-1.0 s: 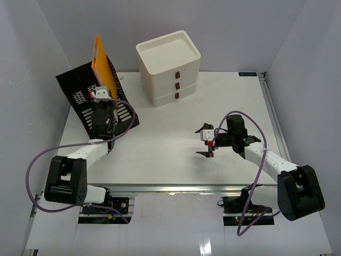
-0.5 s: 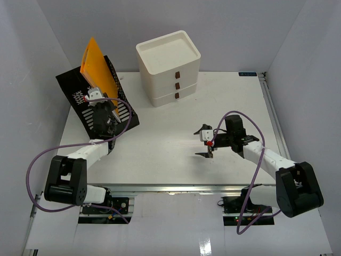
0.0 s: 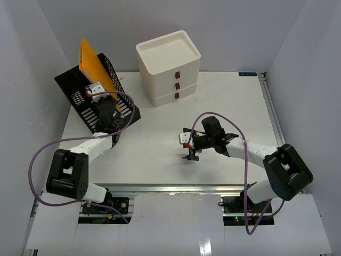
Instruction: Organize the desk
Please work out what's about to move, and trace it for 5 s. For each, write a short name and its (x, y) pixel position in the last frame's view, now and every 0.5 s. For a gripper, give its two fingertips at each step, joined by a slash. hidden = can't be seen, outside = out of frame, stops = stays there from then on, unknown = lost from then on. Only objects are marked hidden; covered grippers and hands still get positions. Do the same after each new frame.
orange folder: (99, 75) (99, 74) (96, 86) (93, 87) (94, 87) (96, 87) (97, 86) (98, 84) (99, 82) (101, 83) (103, 86)
black mesh file rack: (97, 94) (97, 94) (93, 99) (89, 103) stops
robot's left gripper: (101, 91)/(104, 90) (103, 91)/(105, 90) (97, 104)/(100, 103) (97, 103)/(100, 102) (99, 101)/(102, 100) (101, 103)/(103, 103) (100, 101)/(103, 101) (101, 98)/(104, 98) (101, 97)/(104, 96) (102, 98)/(105, 98) (102, 101)/(105, 101)
robot's right gripper: (181, 157)/(179, 140) (182, 156)/(180, 138) (182, 155)/(180, 138) (172, 155)/(165, 138) (136, 138)/(127, 123) (128, 135)/(122, 119) (123, 133)/(120, 125) stops

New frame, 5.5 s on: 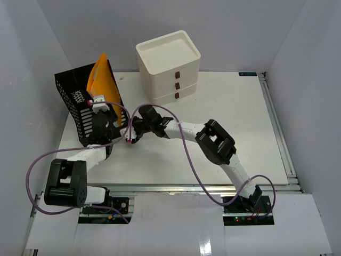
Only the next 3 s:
robot's left gripper: (103, 107)/(111, 106) (98, 106)/(115, 102) (87, 94)/(107, 90) (98, 95)/(117, 100) (128, 120)/(139, 130) (140, 137)/(148, 146) (144, 139)/(152, 149)
robot's right gripper: (127, 136)/(123, 126) (128, 139)/(124, 124) (147, 128)/(147, 111) (194, 113)/(203, 102) (208, 123)/(220, 114) (215, 129)/(229, 120) (219, 131)/(234, 123)

